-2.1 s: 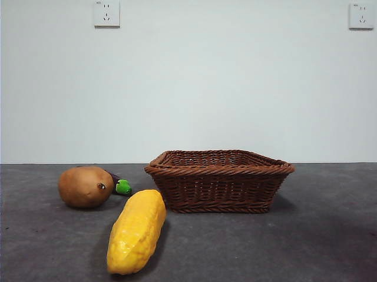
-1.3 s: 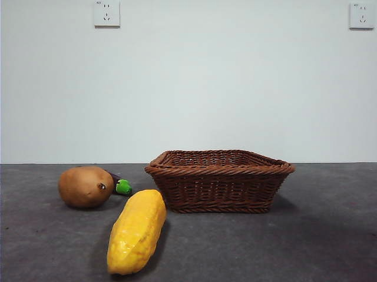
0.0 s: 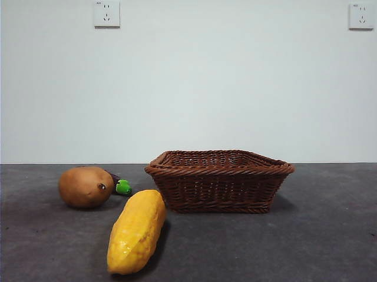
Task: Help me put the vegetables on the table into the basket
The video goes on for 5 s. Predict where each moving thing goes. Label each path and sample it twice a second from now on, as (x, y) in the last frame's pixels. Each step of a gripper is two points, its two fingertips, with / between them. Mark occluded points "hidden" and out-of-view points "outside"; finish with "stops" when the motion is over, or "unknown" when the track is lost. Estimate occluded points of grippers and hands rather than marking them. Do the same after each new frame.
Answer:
brown wicker basket: (219, 181) (219, 181) (219, 181) (219, 181) (219, 181) (219, 181) (239, 134) (273, 36) (296, 6) (300, 4) (301, 4)
yellow corn cob: (136, 231) (136, 231) (136, 231) (136, 231) (136, 231) (136, 231) (136, 231) (136, 231) (136, 231) (136, 231) (136, 216)
left gripper: outside outside outside outside outside outside outside outside (66, 143)/(127, 107) (95, 215)/(170, 196) (119, 211)/(173, 206)
right gripper: outside outside outside (298, 37)/(345, 75) (240, 130)/(283, 149) (251, 176)/(272, 183) (262, 125)/(270, 127) (282, 40)/(290, 42) outside outside outside

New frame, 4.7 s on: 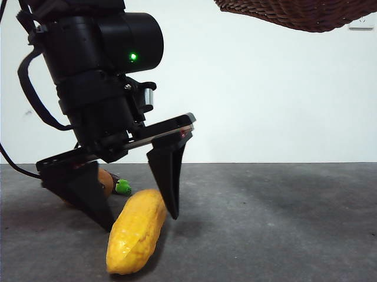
brown wicker basket: (300, 4) (301, 5) (284, 34) (239, 94) (197, 119) (193, 123) (247, 88) (279, 61) (277, 52) (272, 46) (272, 47)
yellow corn cob: (136, 231) (135, 199) (59, 19) (94, 2) (177, 62) (199, 103) (258, 80) (295, 66) hidden hidden hidden
left gripper: (113, 230)/(176, 219) (123, 190)/(169, 191) (50, 1)/(105, 11) outside (180, 58)/(211, 51) (190, 108)/(224, 105) (120, 69)/(164, 59) (68, 85)/(122, 73) (51, 166)/(114, 158) (57, 193)/(119, 187) (71, 194)/(114, 189)
right gripper: outside outside outside (260, 80)/(269, 81) (224, 105)/(233, 106) (220, 104)/(229, 105) (271, 76)/(280, 77) (302, 52)/(310, 53) (300, 42)/(309, 43) (296, 34)/(305, 36) (298, 35)/(306, 37)

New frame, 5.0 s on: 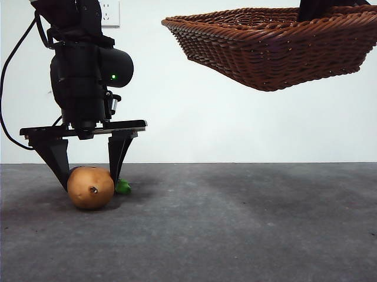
brown wicker basket: (272, 46) (272, 68) (220, 110) (220, 113) (254, 94) (272, 57) (275, 48) (273, 46) (275, 49) (259, 110) (179, 126)
brown potato: (91, 188) (72, 12) (163, 38) (188, 83) (231, 80) (256, 40) (265, 30) (264, 26) (266, 28) (236, 95) (148, 109)
purple eggplant with green stem: (98, 180) (98, 180) (98, 180) (98, 180) (98, 180) (98, 180) (98, 180) (100, 180) (97, 151) (77, 37) (159, 47)
left gripper: (71, 194)/(114, 189) outside (153, 39)/(192, 26) (177, 87)/(217, 77) (107, 44)/(146, 29) (78, 112)/(119, 99) (74, 167)/(118, 158) (86, 178)/(112, 172) (92, 148)/(109, 145) (70, 30)/(89, 23) (149, 50)/(161, 34)
right gripper: (297, 34)/(306, 36) (298, 59)/(307, 60) (244, 95)/(253, 97) (244, 98)/(253, 99) (274, 79)/(282, 81) (297, 44)/(306, 46) (303, 35)/(312, 37) (301, 33)/(310, 35) (304, 35)/(313, 37) (278, 97)/(287, 99) (207, 110)/(216, 112)

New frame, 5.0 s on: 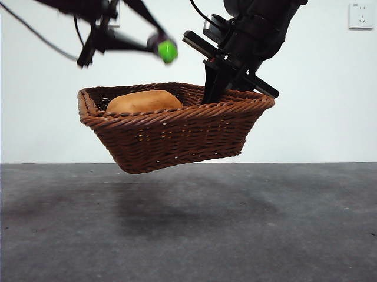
brown wicker basket: (176, 126) (176, 127) (184, 124) (260, 72) (313, 104) (320, 155) (317, 185) stops
brown potato: (144, 109) (144, 110) (152, 107) hidden (300, 109) (299, 143) (299, 171) stops
purple eggplant with green stem: (163, 48) (172, 83) (185, 104) hidden (327, 107) (324, 143) (323, 174) stops
left gripper: (152, 51)/(164, 35) (160, 80)/(180, 58) (147, 51)/(162, 32) outside outside outside outside outside outside outside outside
right gripper: (204, 110)/(213, 113) (205, 111)/(213, 113) (212, 108)/(220, 110) (289, 59)/(297, 61) (342, 94)/(350, 96) (347, 148)/(356, 150) (346, 179)/(355, 181) (341, 171)/(359, 175) (345, 85)/(370, 97) outside outside

